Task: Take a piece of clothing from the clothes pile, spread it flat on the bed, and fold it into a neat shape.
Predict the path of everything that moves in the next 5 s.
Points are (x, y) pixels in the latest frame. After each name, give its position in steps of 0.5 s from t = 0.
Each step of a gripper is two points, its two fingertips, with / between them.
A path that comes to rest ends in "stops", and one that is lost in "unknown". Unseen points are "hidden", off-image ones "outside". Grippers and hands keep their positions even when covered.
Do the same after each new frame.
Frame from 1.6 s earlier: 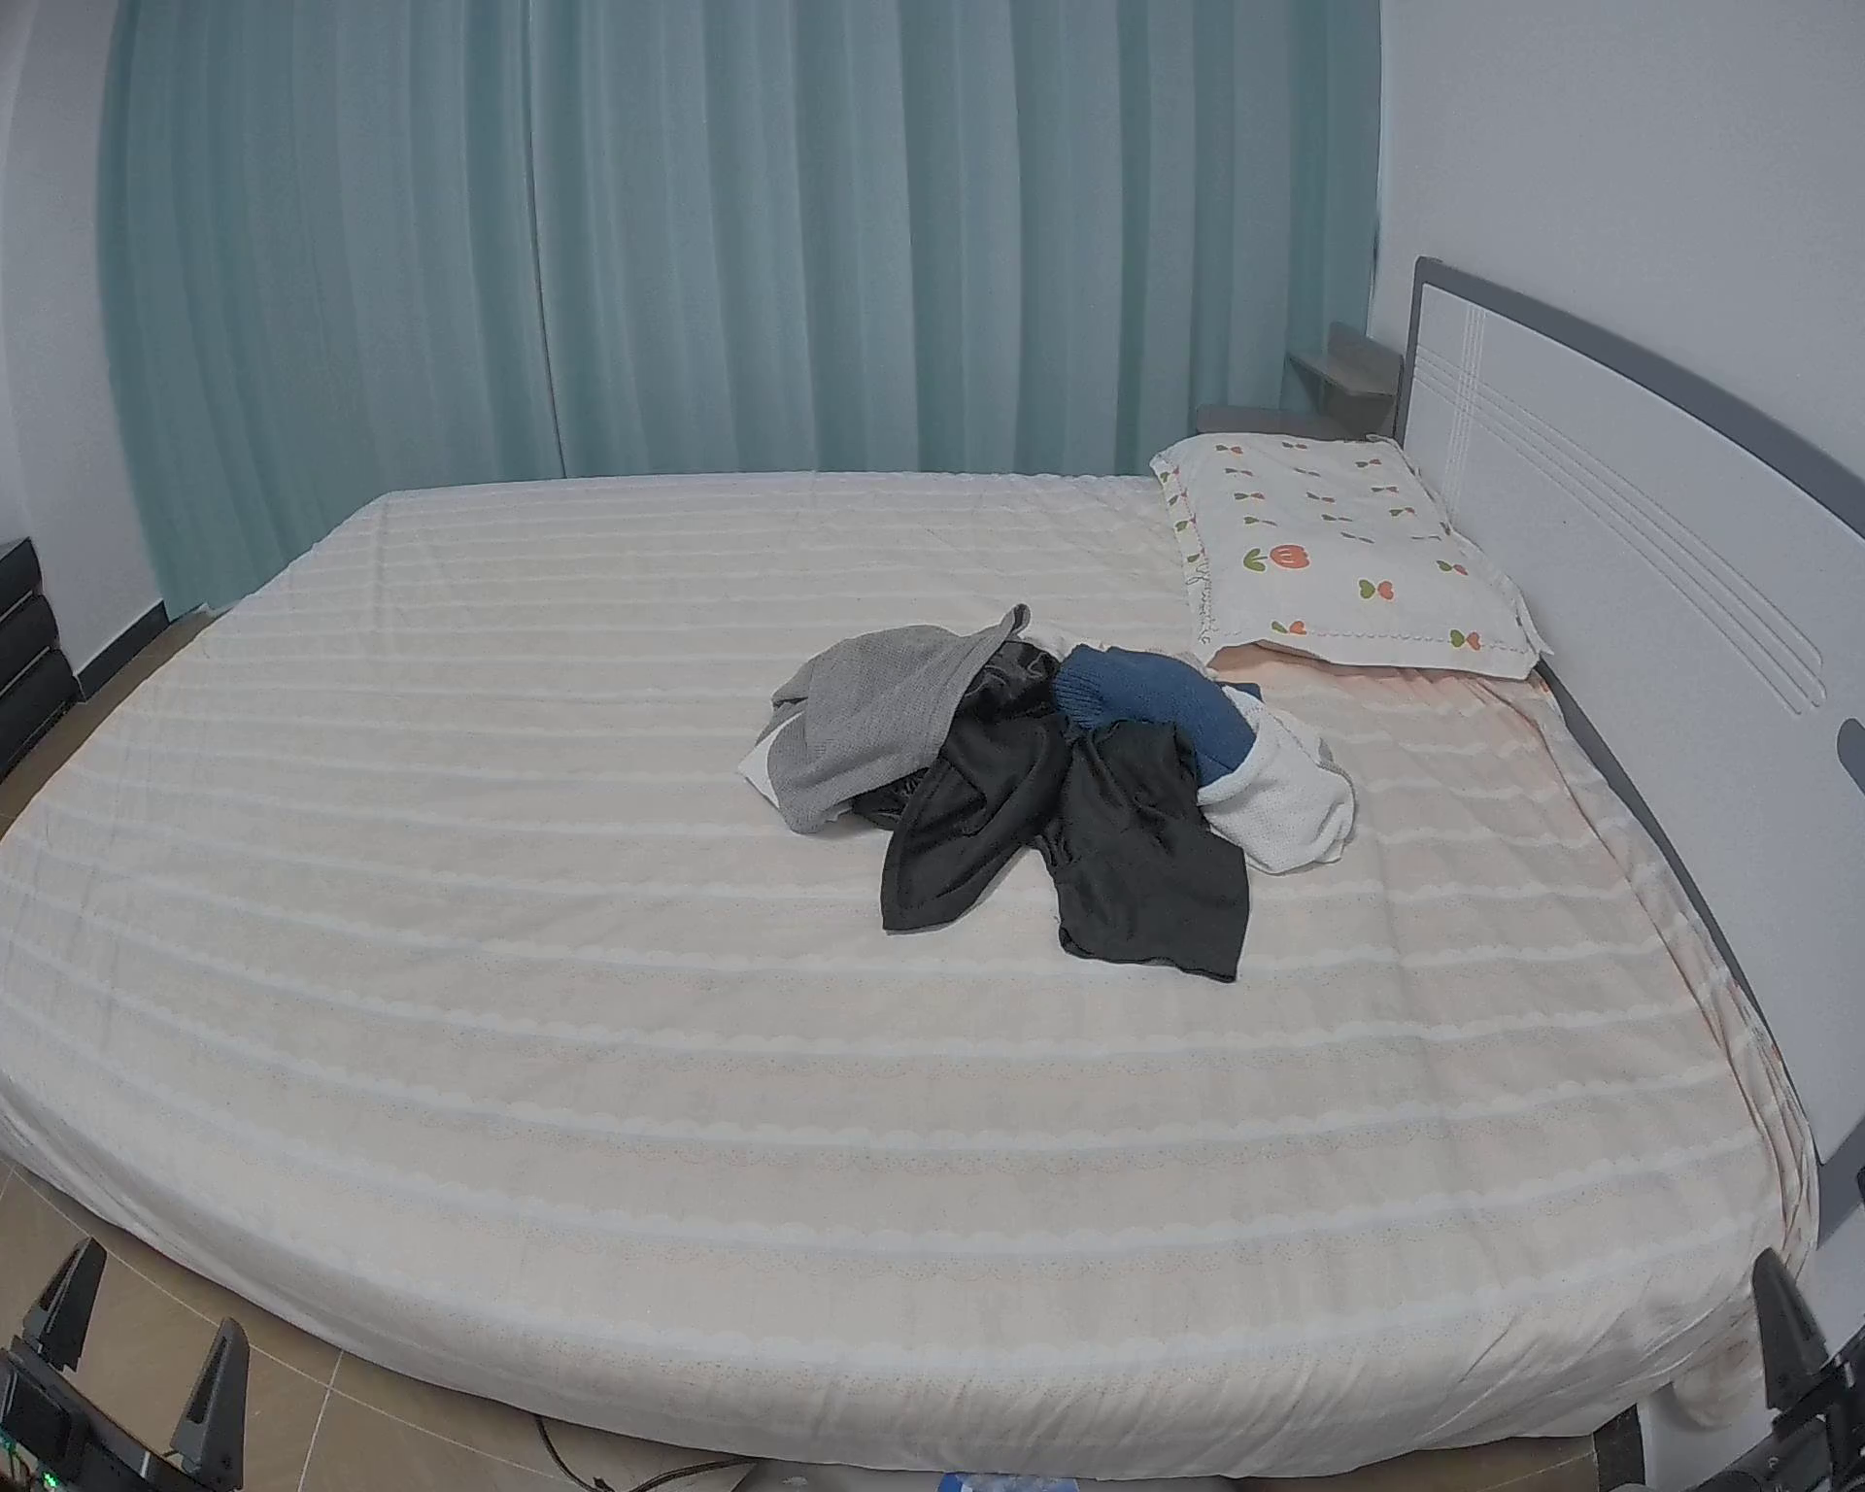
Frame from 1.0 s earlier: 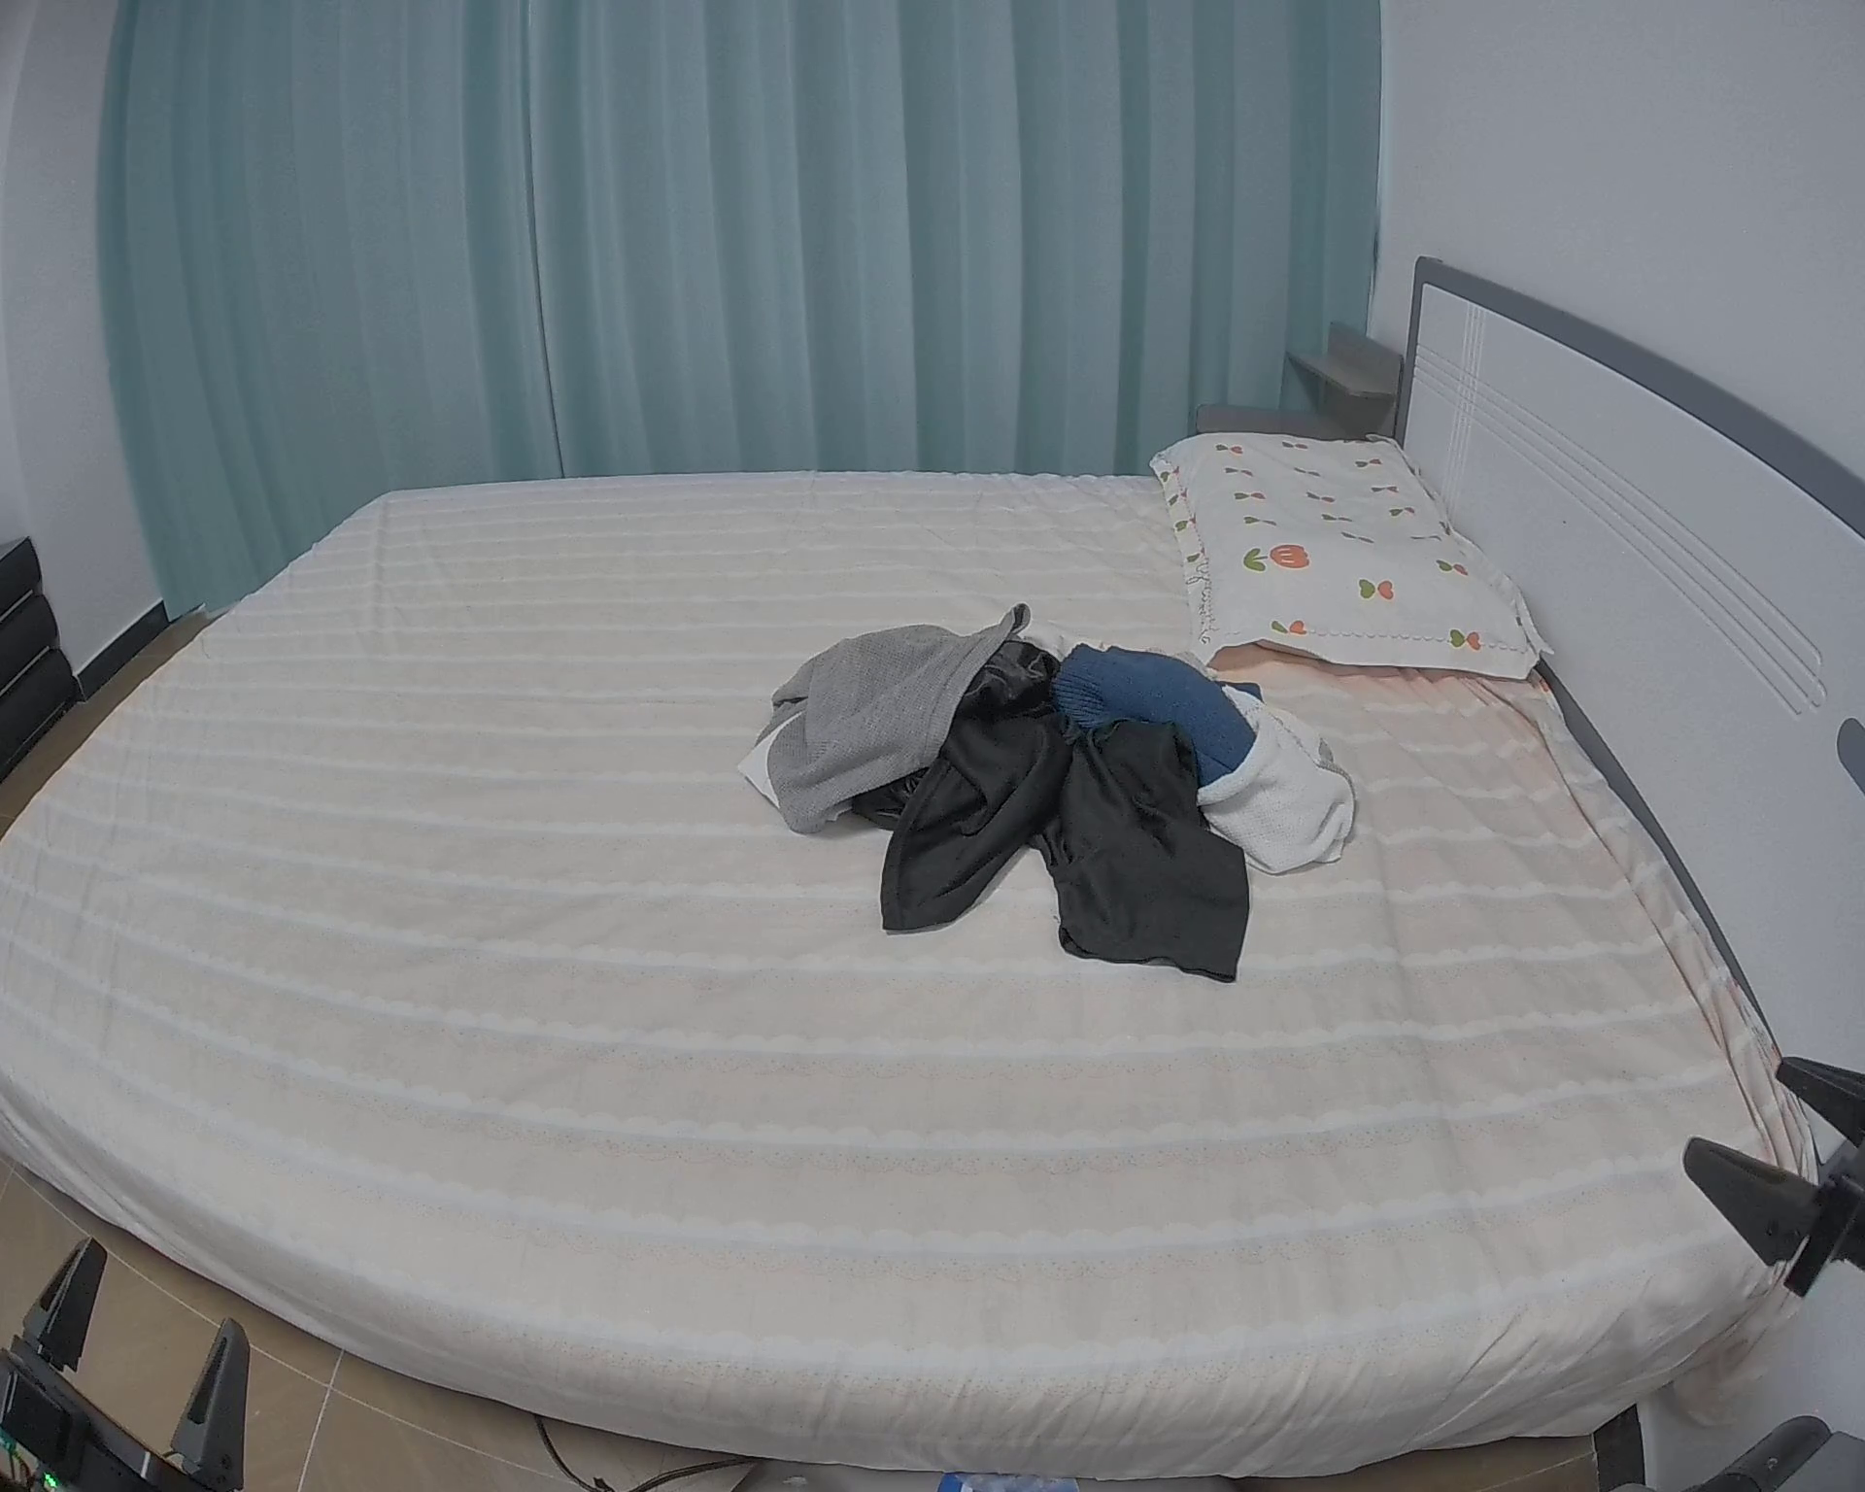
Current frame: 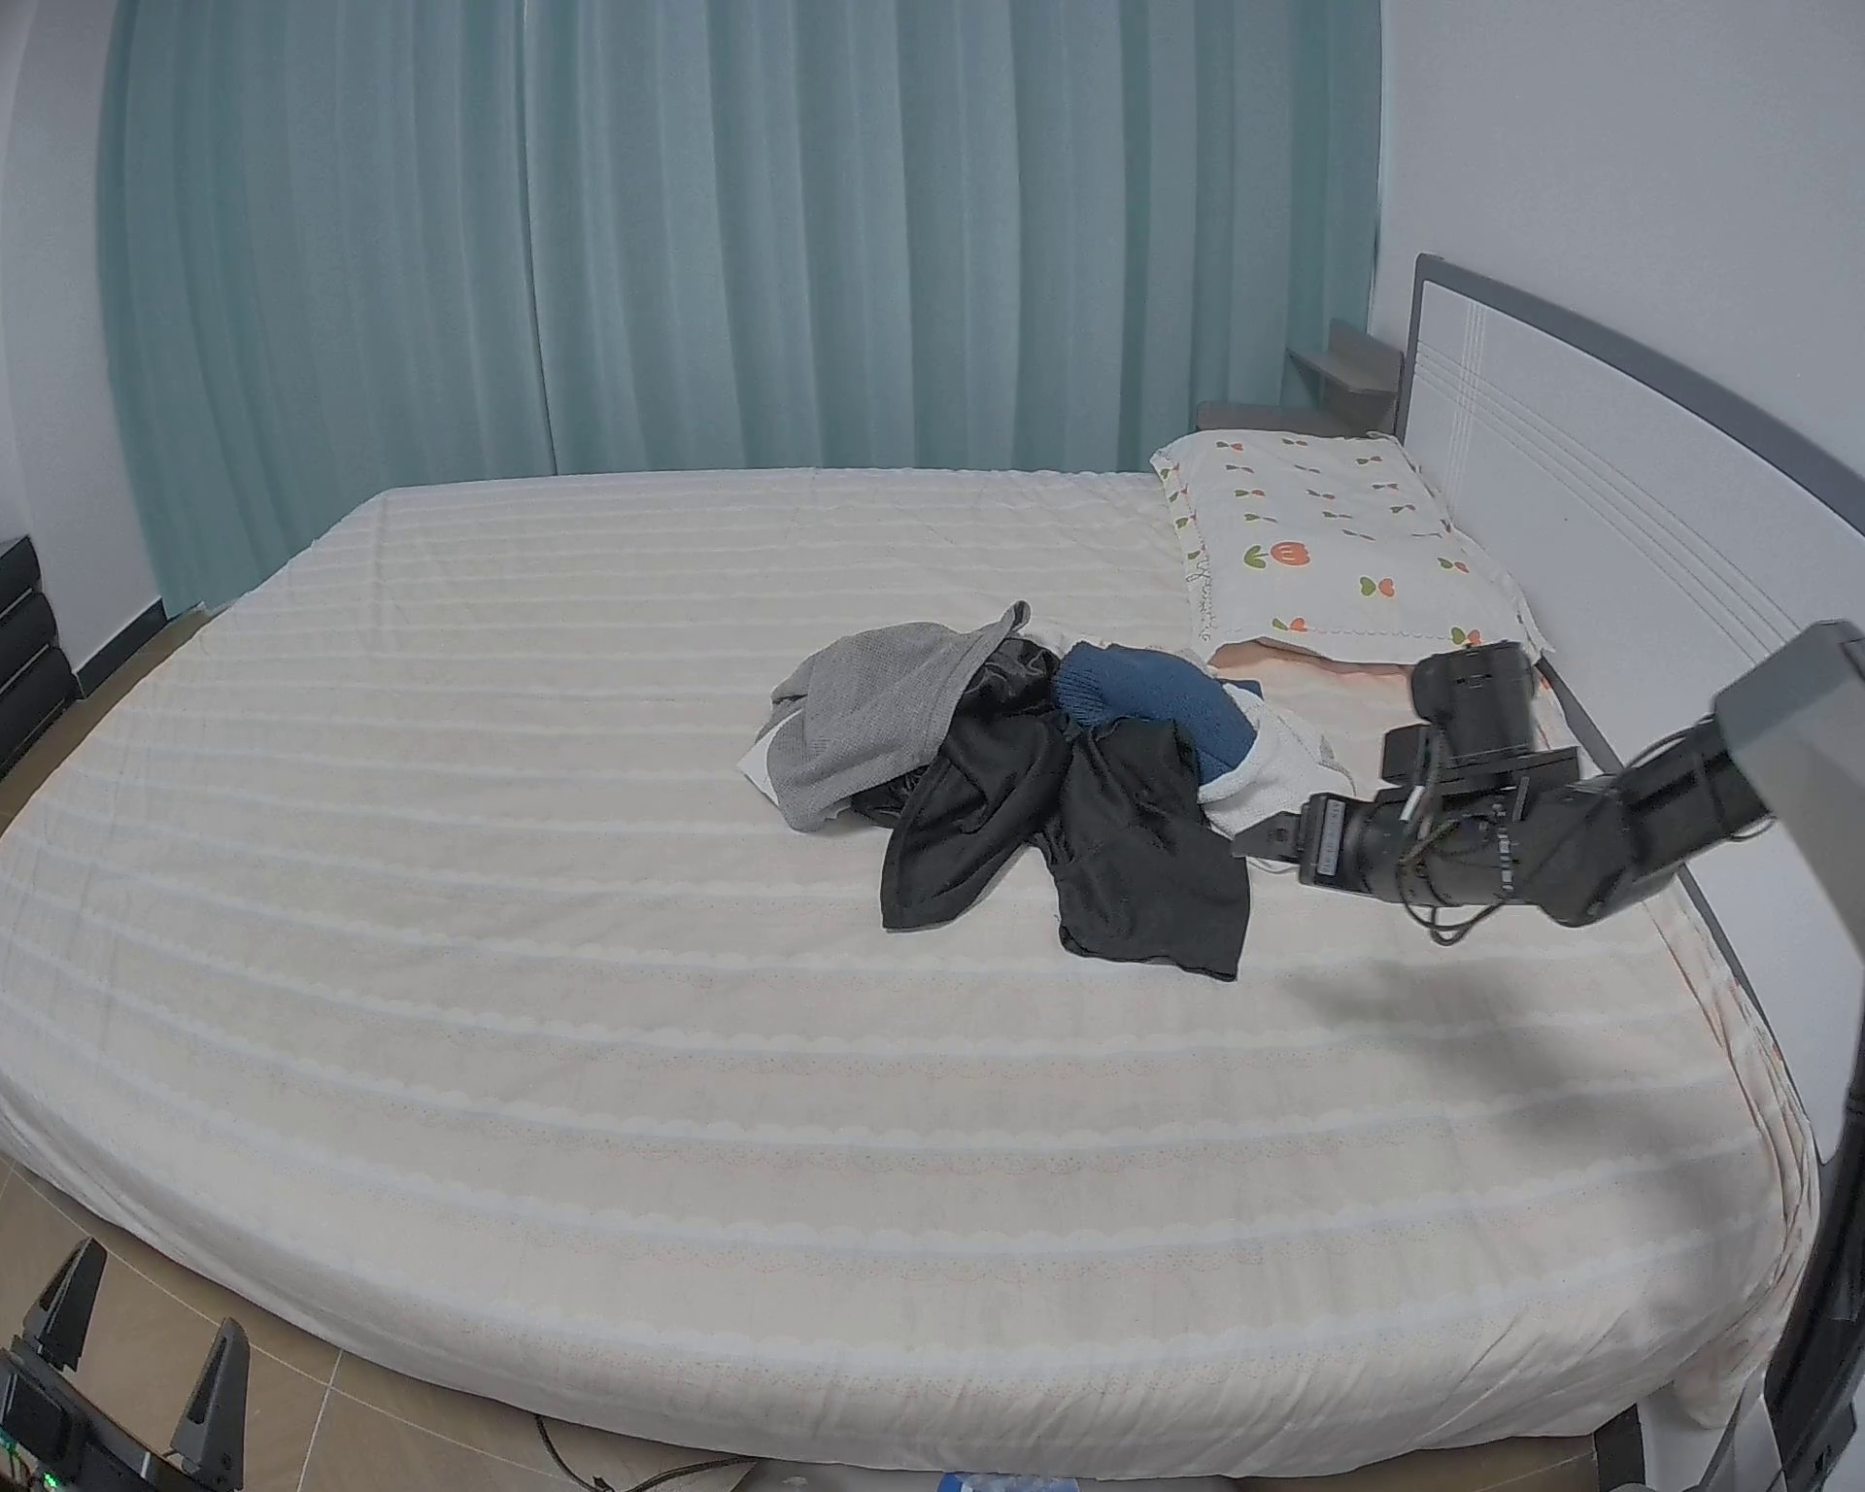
black T-shirt: (1072, 828) (1069, 825) (1065, 823) (1070, 838) (1080, 864) (1129, 886) (1195, 904) (1197, 908) (1188, 916) (1194, 907) (1207, 878)
robot's left gripper: (102, 1247)/(235, 1325) (102, 1247)/(235, 1325) (102, 1246)/(235, 1325) (102, 1247)/(235, 1325) (102, 1246)/(235, 1325) (102, 1246)/(236, 1326) (68, 1201)/(191, 1295) (176, 1056)/(292, 1146) (420, 986)/(555, 1035) (689, 989)/(821, 1032) (820, 1000)/(946, 1047)
robot's right gripper: (1221, 830)/(1332, 856) (1136, 886)/(1239, 918) (1156, 902)/(1174, 907) (1183, 925)/(1190, 928) (1235, 955)/(1241, 959) (1349, 761)/(1352, 766) (1424, 689)/(1426, 694) (1417, 698)/(1418, 703) (1401, 720)/(1402, 725) (1397, 718)/(1398, 723) (1368, 566)/(1369, 573)

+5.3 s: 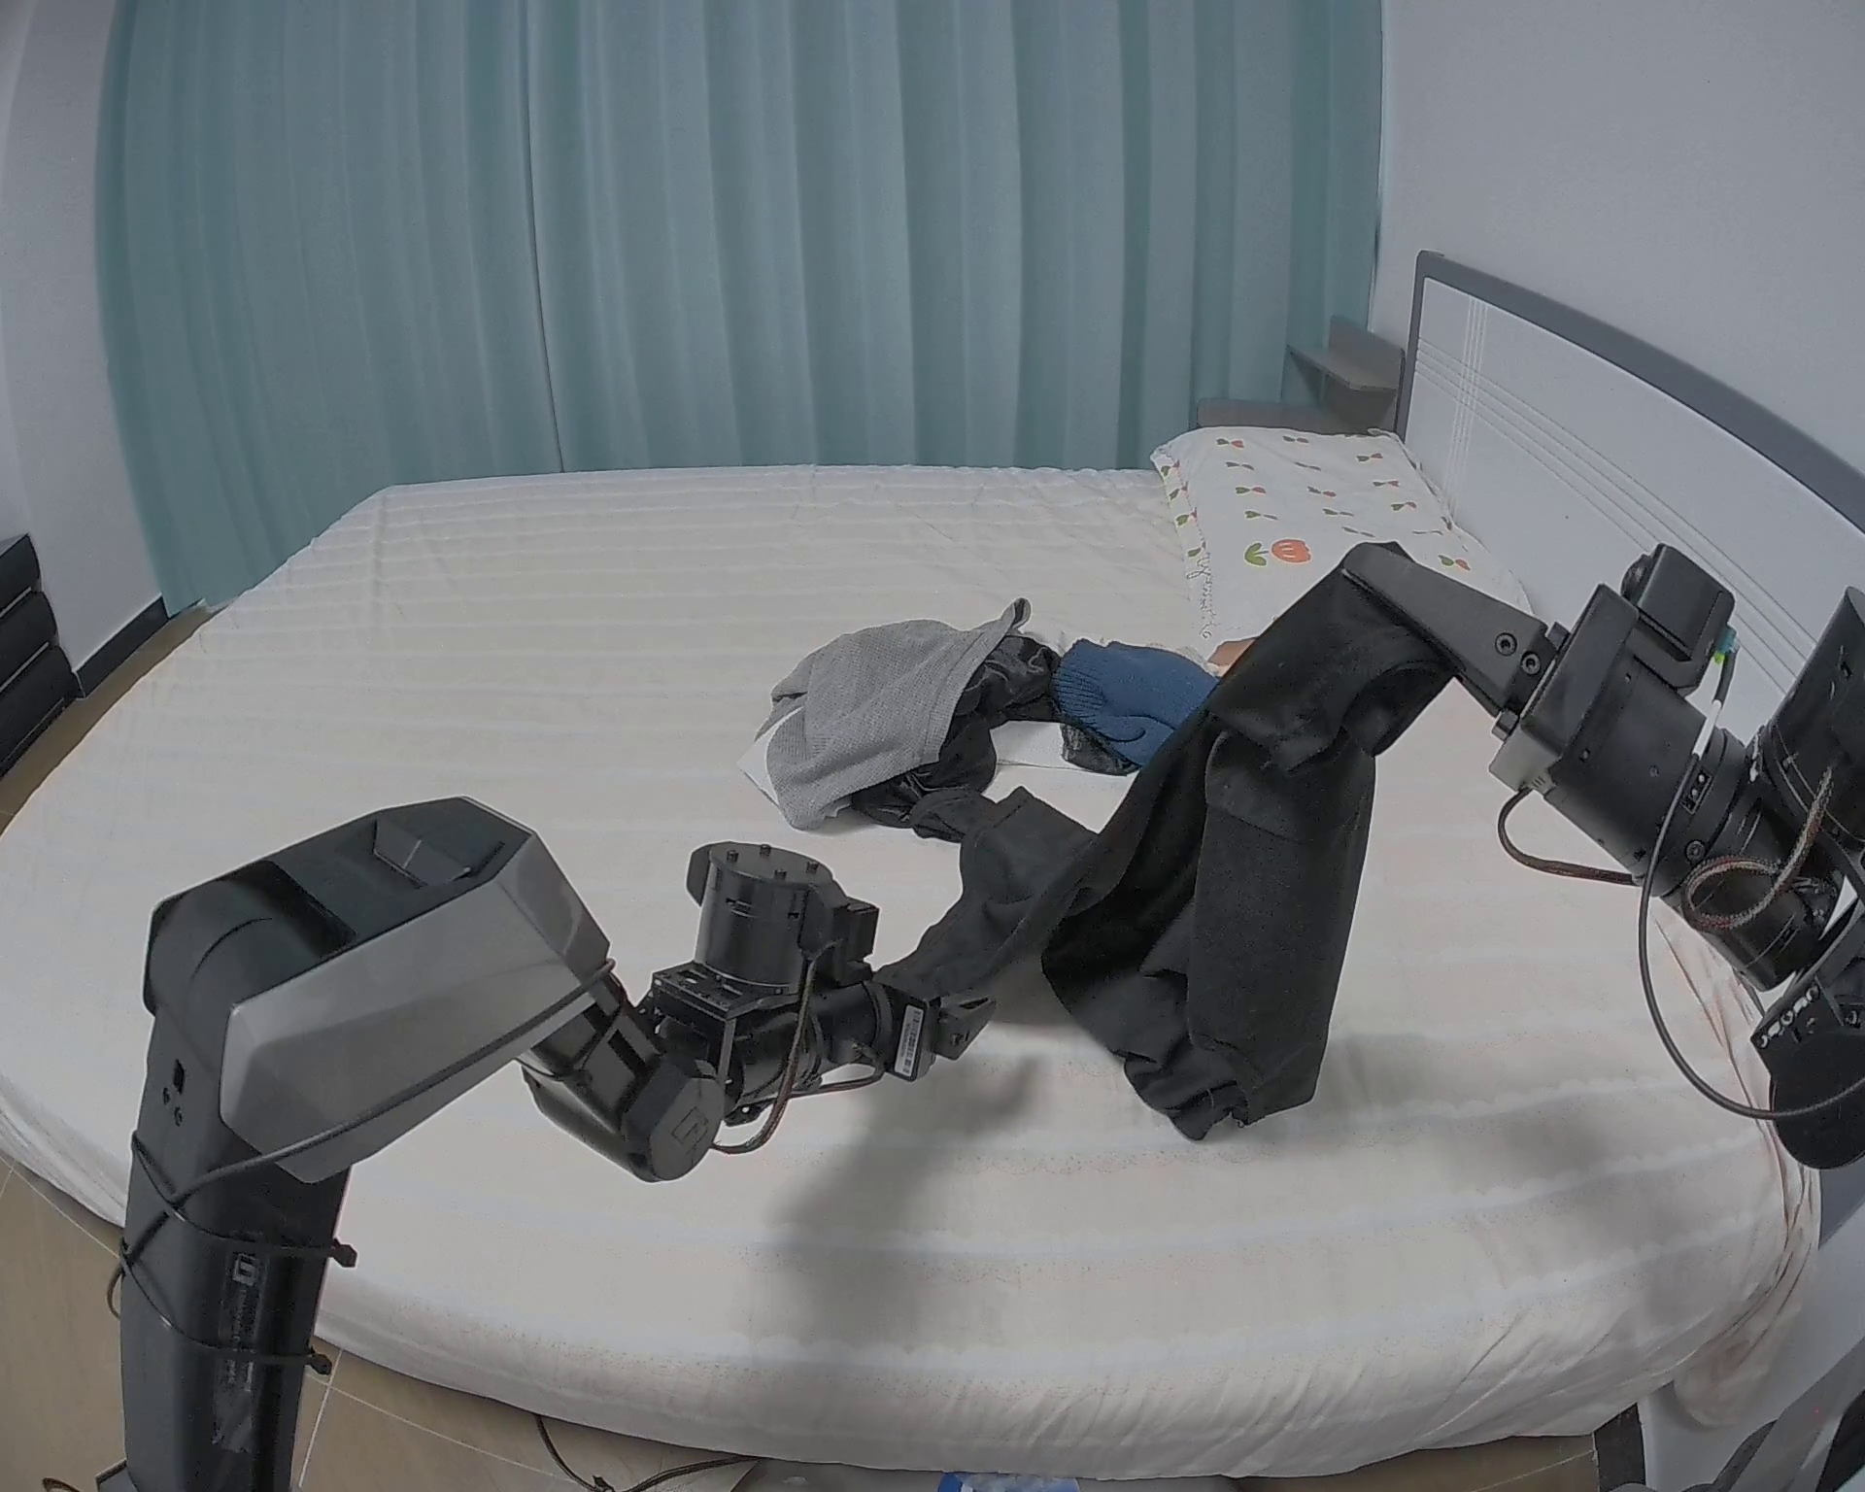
black T-shirt: (1215, 866) (1225, 872) (1219, 890) (1150, 941) (1079, 948) (1042, 984) (1027, 966) (1025, 949) (1048, 951) (1084, 959) (1111, 966)
robot's left gripper: (857, 951)/(981, 993) (884, 959)/(999, 987) (910, 956)/(918, 955) (805, 843)/(813, 839) (659, 814)/(665, 807) (648, 881)/(655, 875) (650, 892)/(657, 886) (649, 891)/(656, 886) (642, 881)/(649, 876) (638, 875)/(644, 869) (636, 868)/(643, 862)
robot's right gripper: (1374, 530)/(1375, 537) (1400, 496)/(1400, 503) (1403, 579)/(1404, 585) (1309, 674)/(1312, 678) (1309, 667)/(1314, 672) (1315, 747)/(1321, 750) (1309, 736)/(1314, 739) (1309, 725)/(1315, 728) (1324, 716)/(1330, 720) (1325, 683)/(1331, 687) (1332, 678)/(1338, 682)

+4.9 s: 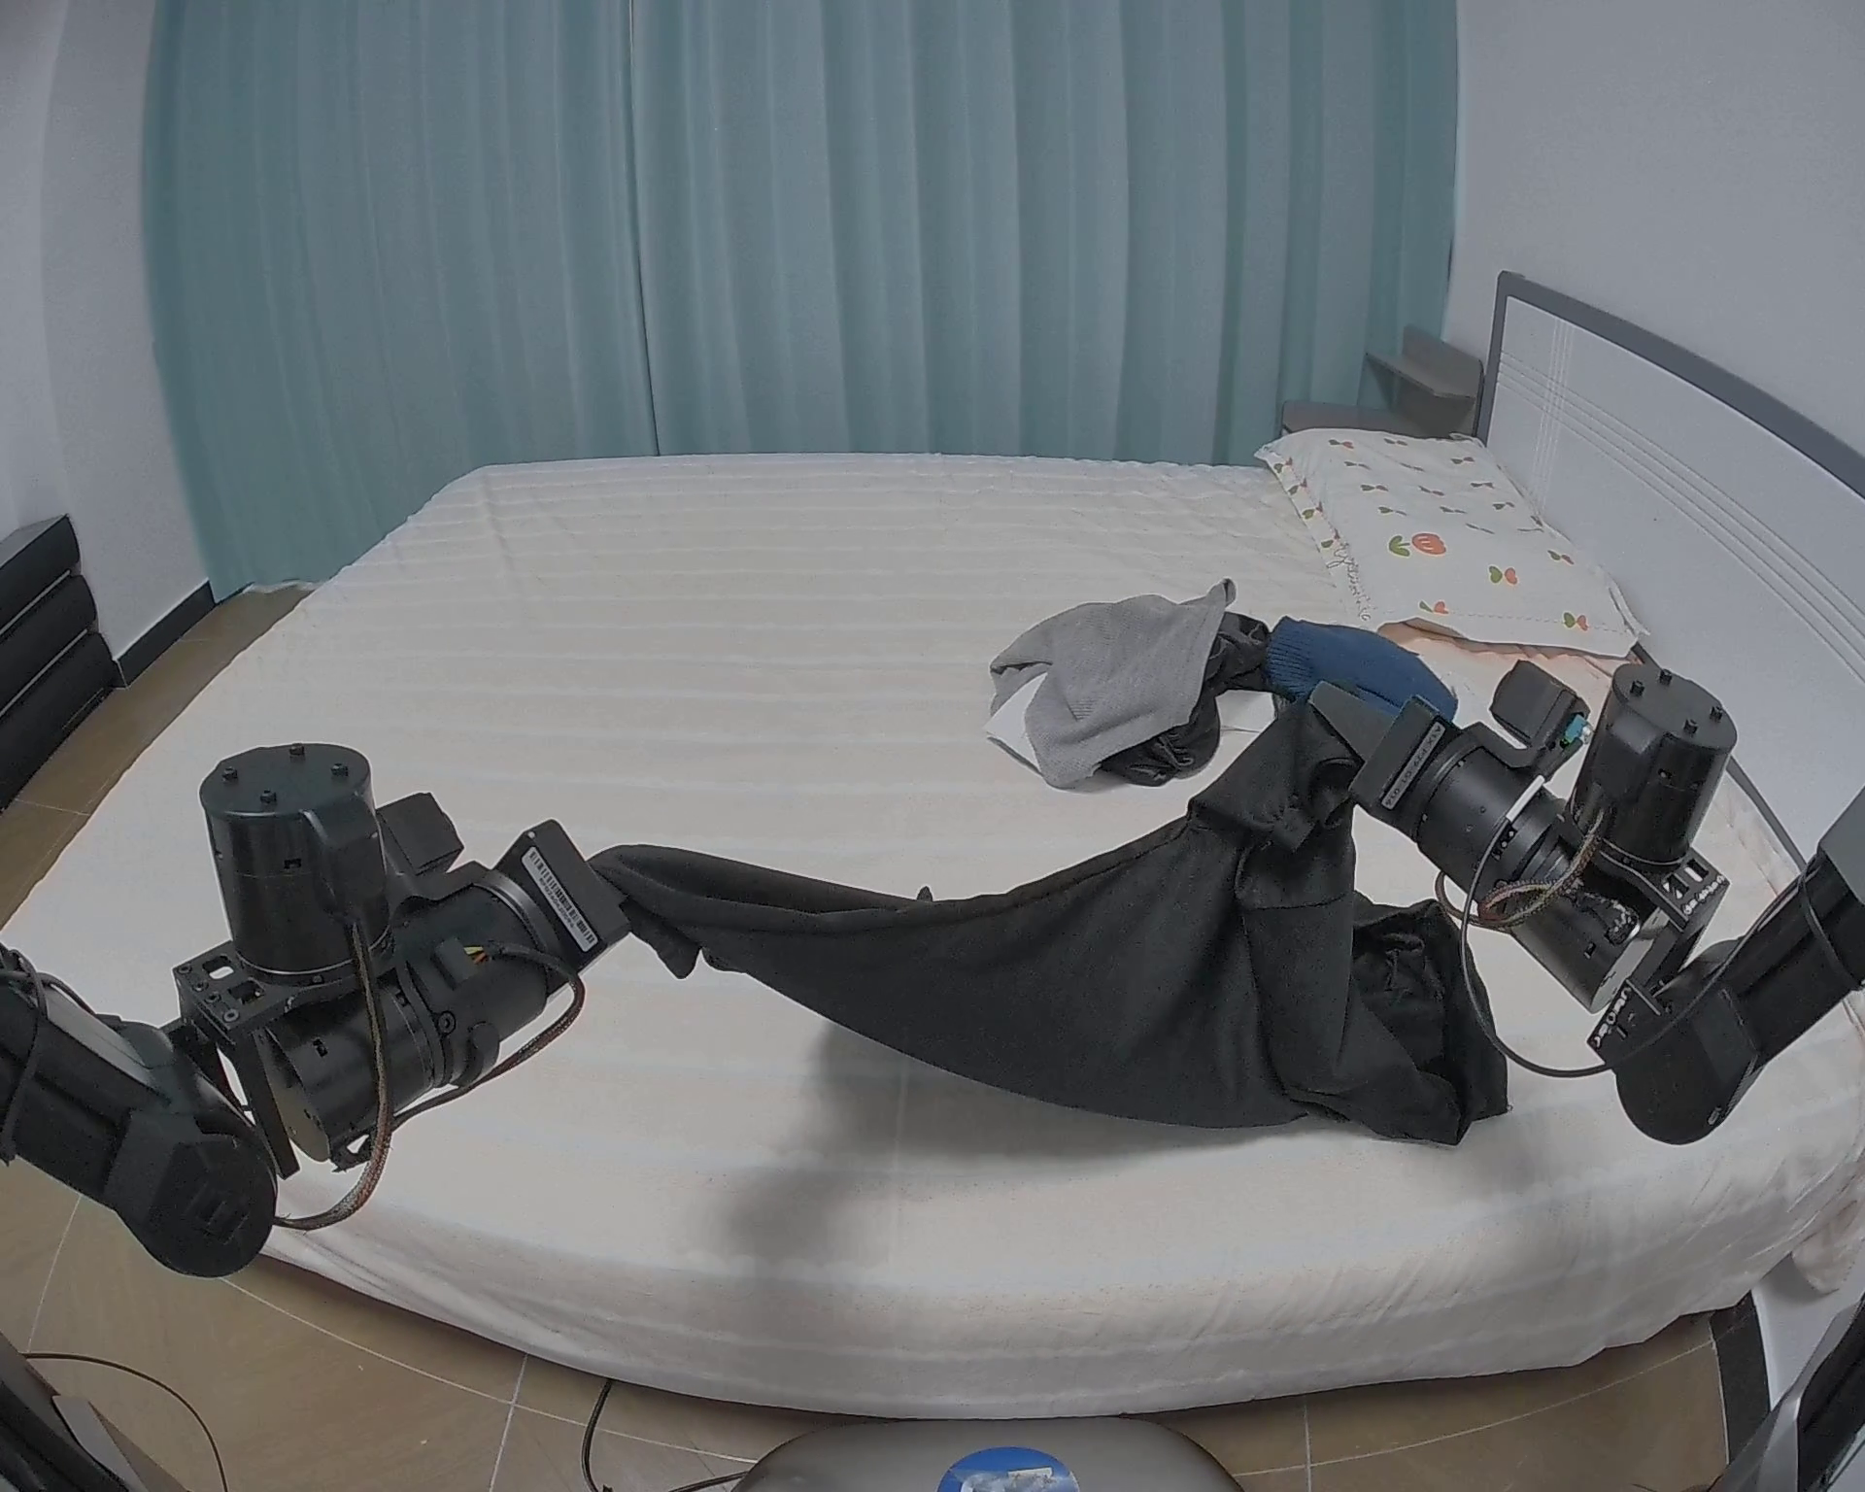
black T-shirt: (1110, 965) (1117, 975) (1123, 983) (1126, 988) (1124, 1013) (1104, 1033) (1056, 952) (1029, 778) (1072, 753) (1084, 825) (1062, 925)
robot's left gripper: (637, 870)/(643, 864) (628, 857)/(635, 851) (621, 856)/(628, 850) (629, 860)/(636, 853) (617, 892)/(624, 887) (599, 971)/(606, 966) (527, 939)/(533, 934) (407, 564)/(414, 553) (528, 512)/(536, 502) (618, 633)/(624, 626) (697, 729)/(702, 723)
robot's right gripper: (1331, 679)/(1337, 684) (1333, 672)/(1340, 676) (1381, 708)/(1386, 713) (1394, 706)/(1398, 711) (1383, 752)/(1388, 757) (1426, 833)/(1432, 837) (1561, 667)/(1566, 673) (1754, 162)/(1758, 174) (1602, 159)/(1608, 168) (1485, 332)/(1491, 340) (1402, 556)/(1408, 562)

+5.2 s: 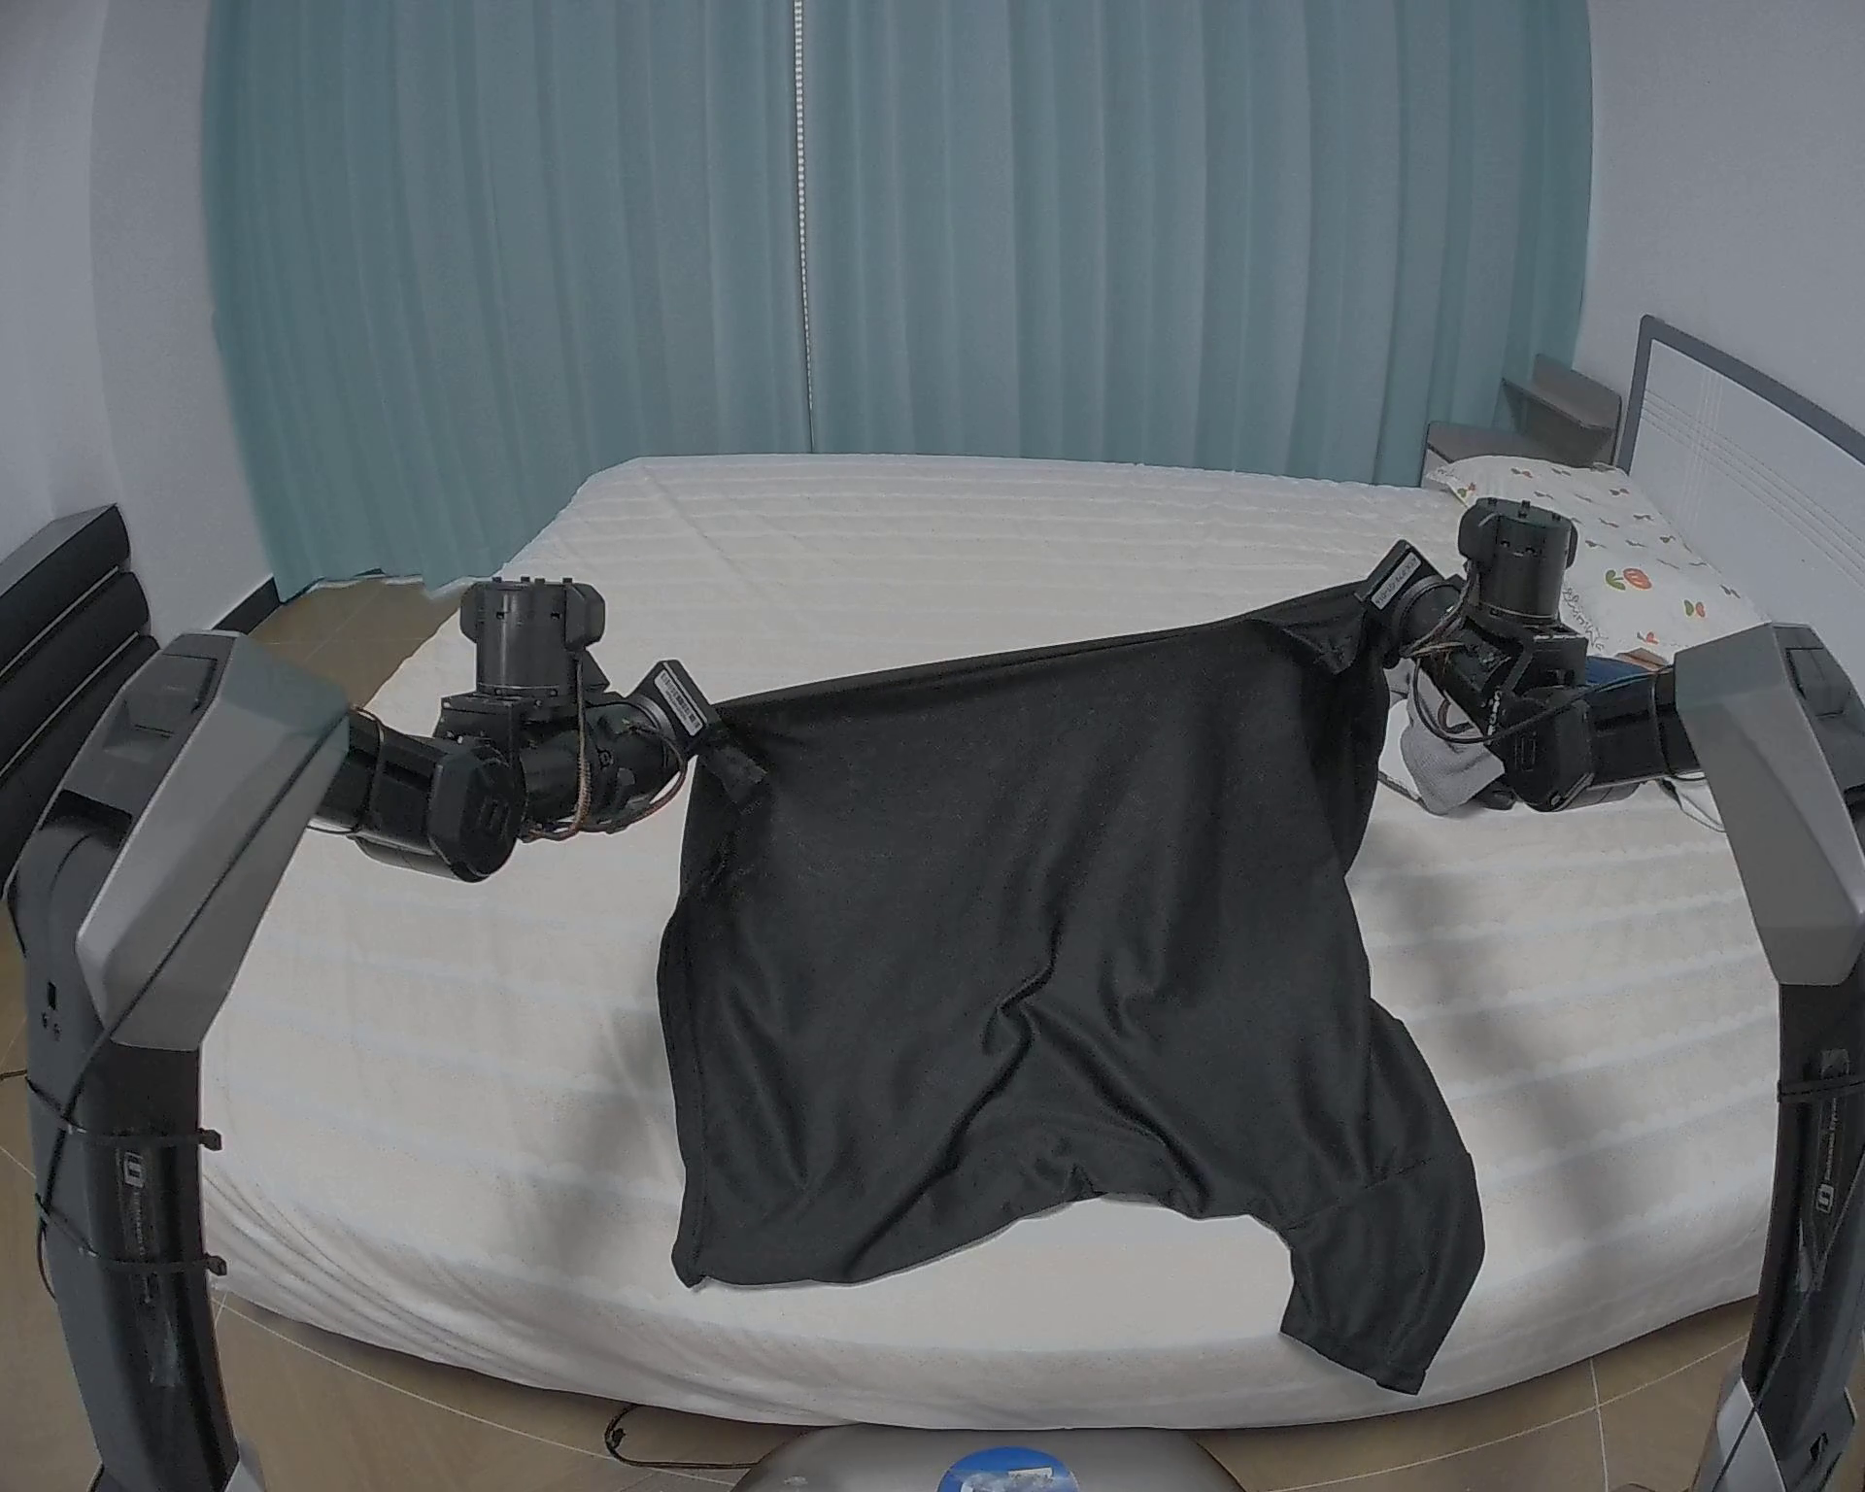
black T-shirt: (1055, 959) (1059, 995) (1067, 1052) (1067, 1043) (1067, 1033) (1062, 992) (1035, 982) (987, 990) stops
robot's left gripper: (709, 737)/(714, 732) (677, 820)/(751, 748) (620, 905)/(696, 828) (610, 977)/(678, 888) (627, 1094)/(682, 988) (644, 1111)/(699, 1008) (645, 1112)/(701, 1009) (578, 1109)/(657, 1024) (581, 1171)/(666, 1093) (600, 1170)/(686, 1095) (632, 1148)/(638, 1143)
robot's right gripper: (1399, 580)/(1404, 585) (1331, 685)/(1396, 744) (1356, 761)/(1430, 833) (1399, 867)/(1465, 947) (1423, 969)/(1485, 1046) (1418, 975)/(1481, 1052) (1410, 981)/(1473, 1057) (1404, 986)/(1469, 1062) (1403, 991)/(1468, 1066) (1399, 990)/(1464, 1065) (1375, 1025)/(1444, 1096)

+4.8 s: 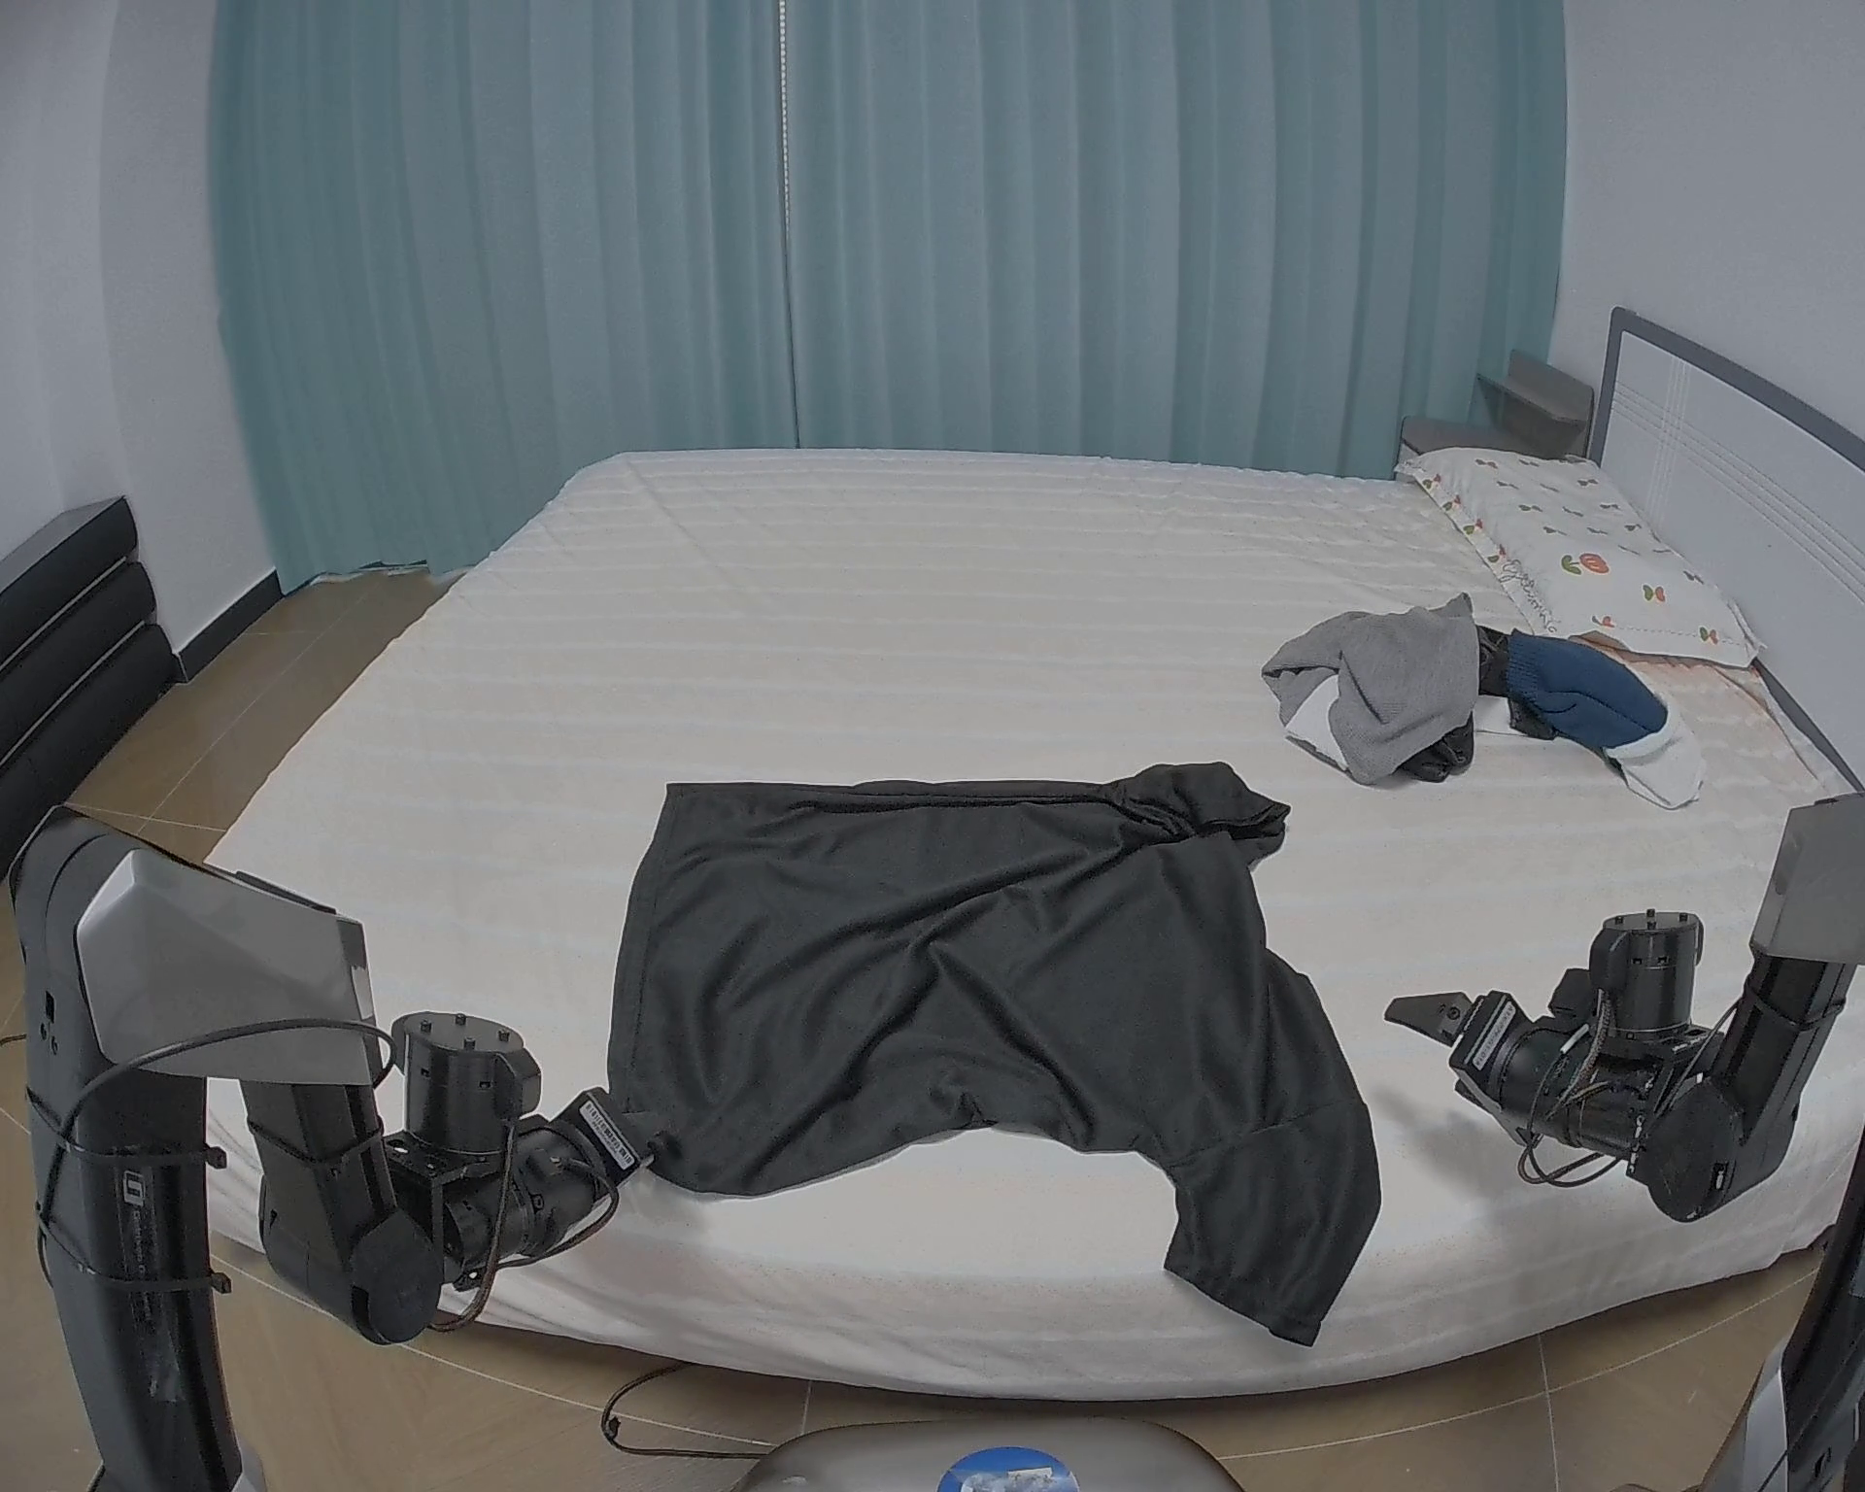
black T-shirt: (985, 999) (981, 1002) (974, 1002) (974, 1004) (989, 1023) (989, 1038) (988, 1040) (1009, 1043) (1034, 1082) (1059, 1130) (1064, 1154)
robot's left gripper: (634, 1146)/(650, 1131) (571, 1131)/(577, 1127) (506, 1116)/(513, 1113) (502, 1115)/(508, 1111) (501, 1157)/(508, 1154) (508, 1196)/(561, 1178) (485, 1172)/(592, 1129) (482, 1155)/(585, 1103) (487, 1148)/(588, 1097) (509, 1158)/(603, 1097) (540, 1171)/(626, 1103)
robot's right gripper: (1393, 1001)/(1459, 1075) (1348, 1065)/(1421, 1129) (1309, 1089)/(1387, 1146) (1353, 1154)/(1357, 1156) (1415, 1175)/(1420, 1176) (1388, 1193)/(1433, 1200) (1368, 1155)/(1460, 1179) (1379, 1092)/(1466, 1129) (1370, 1032)/(1456, 1074) (1316, 939)/(1403, 986) (1241, 898)/(1330, 956)

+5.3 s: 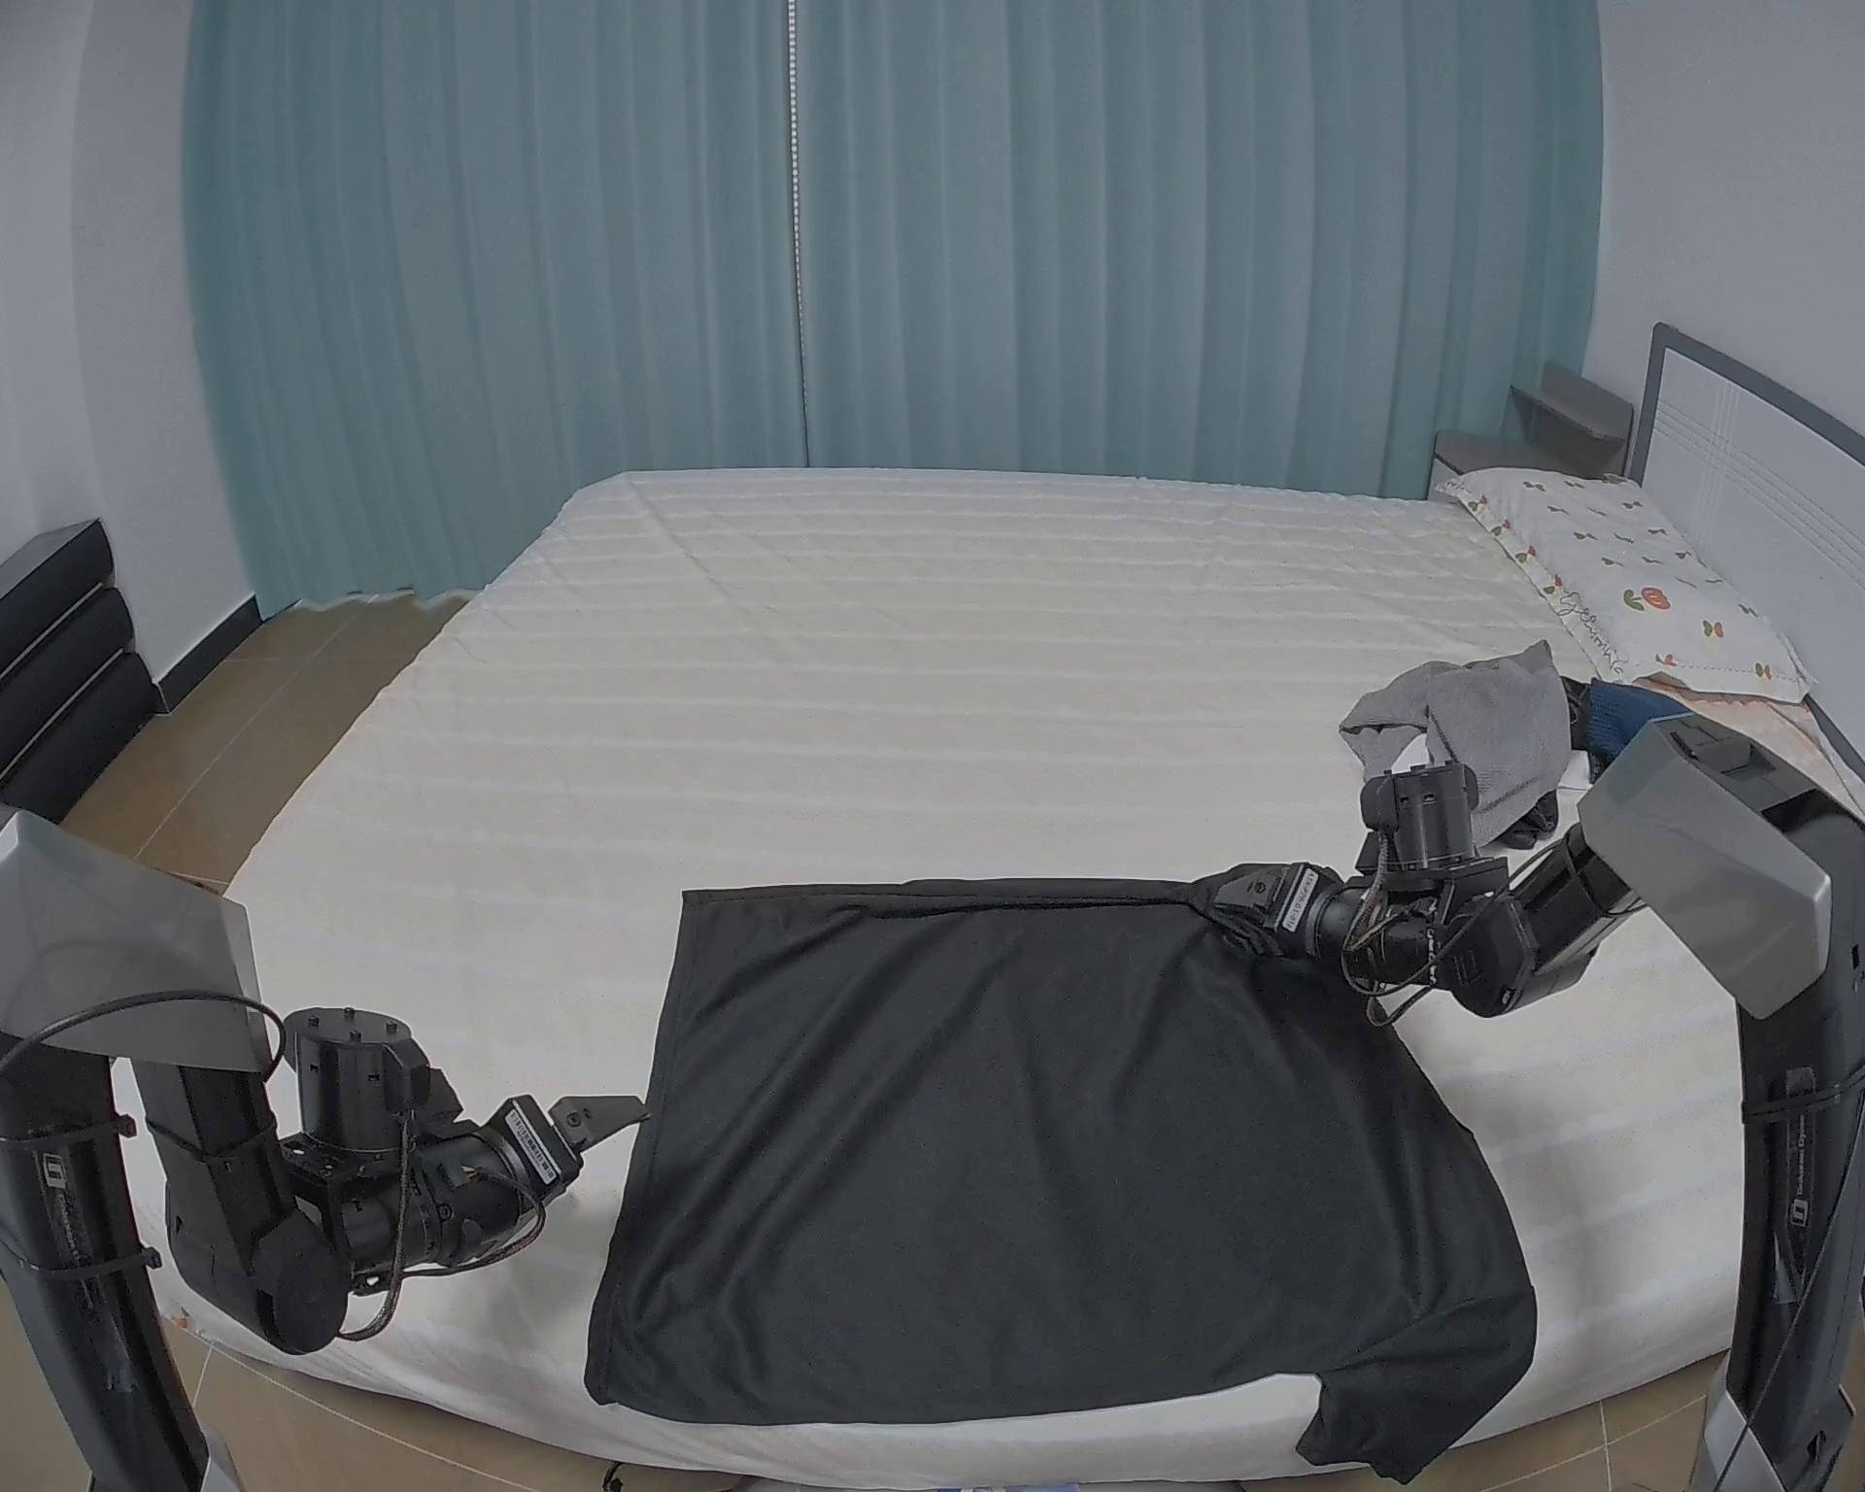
robot's left gripper: (562, 1184)/(641, 1111) (572, 1201)/(652, 1128) (575, 1205)/(655, 1133) (576, 1201)/(656, 1128) (584, 1106)/(655, 1023) (625, 948)/(694, 860) (652, 895)/(719, 814) (676, 925)/(741, 848) (694, 921)/(733, 876) (696, 889)/(700, 885) (661, 848)/(665, 844)
robot's right gripper: (1233, 879)/(1321, 936) (1225, 743)/(1302, 804) (1267, 686)/(1335, 753) (1300, 765)/(1369, 831) (1341, 816)/(1405, 896) (1354, 844)/(1412, 929) (1341, 853)/(1398, 938) (1339, 862)/(1396, 947) (1337, 875)/(1395, 960) (1337, 888)/(1394, 972) (1338, 894)/(1395, 978)

